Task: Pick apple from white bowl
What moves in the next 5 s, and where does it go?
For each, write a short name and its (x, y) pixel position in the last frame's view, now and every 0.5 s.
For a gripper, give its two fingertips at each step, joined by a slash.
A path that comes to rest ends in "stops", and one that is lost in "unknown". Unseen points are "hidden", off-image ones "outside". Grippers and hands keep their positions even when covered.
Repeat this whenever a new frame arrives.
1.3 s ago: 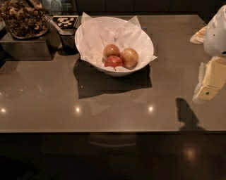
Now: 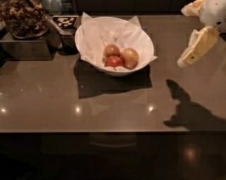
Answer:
robot gripper with cream fingers: (180, 65)/(182, 11) (173, 62)/(174, 12) (165, 59)/(165, 12) (158, 56)/(156, 14) (151, 53)/(150, 20) (145, 44)/(144, 30) (141, 45)/(139, 31) (138, 51)/(134, 27) (137, 55)/(131, 27) (136, 59)/(131, 32) (134, 63)/(128, 35)

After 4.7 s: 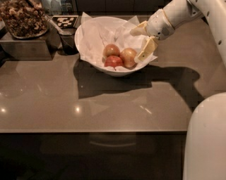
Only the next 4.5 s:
large yellow-red apple: (129, 58) (129, 58) (129, 58) (129, 58) (129, 58) (129, 58) (129, 58) (129, 57) (129, 57) (130, 53)
robot gripper with cream fingers: (136, 61)/(131, 33) (133, 62)/(127, 35) (130, 62)/(124, 36) (129, 63)/(123, 37) (127, 65)/(122, 40) (127, 66)/(122, 42) (126, 67)/(121, 45) (125, 66)/(121, 47) (124, 66)/(121, 50) (126, 62)/(123, 46)

